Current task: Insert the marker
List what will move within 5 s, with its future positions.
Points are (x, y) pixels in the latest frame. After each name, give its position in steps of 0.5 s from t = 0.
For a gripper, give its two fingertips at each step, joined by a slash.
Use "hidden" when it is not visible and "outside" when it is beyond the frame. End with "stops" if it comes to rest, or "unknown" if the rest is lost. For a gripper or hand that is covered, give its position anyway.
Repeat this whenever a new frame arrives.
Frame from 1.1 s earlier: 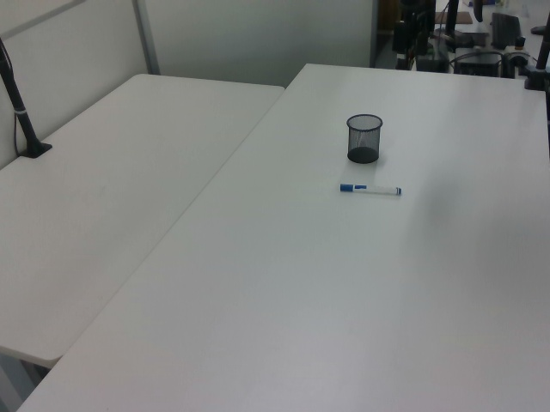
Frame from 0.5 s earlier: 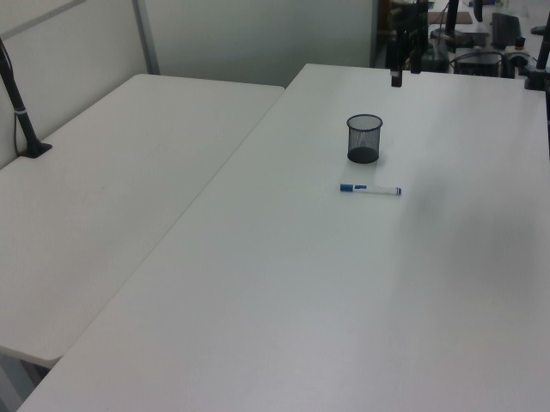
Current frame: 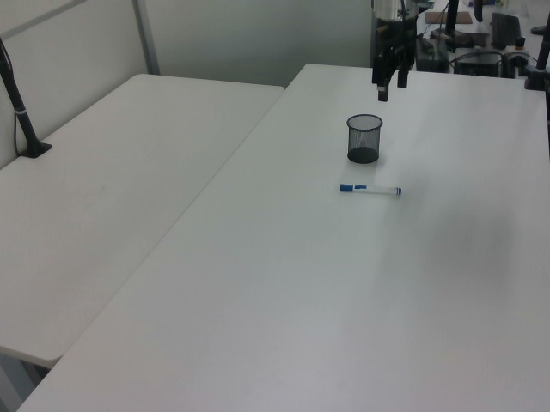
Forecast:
white marker with blue cap: (370, 189) (370, 189) (370, 189) (370, 189) (370, 189) (368, 187) (356, 141) (369, 90) (365, 102) (359, 122) (372, 131)
gripper: (401, 88)/(384, 101) (398, 92)/(381, 105) (391, 111)/(377, 126) (371, 158)/(363, 172) (356, 184)/(352, 194) (355, 188)/(353, 193) (344, 134)/(341, 138) (361, 67)/(357, 70) (359, 84)/(356, 88) (361, 98)/(355, 104) (387, 88)/(376, 103)

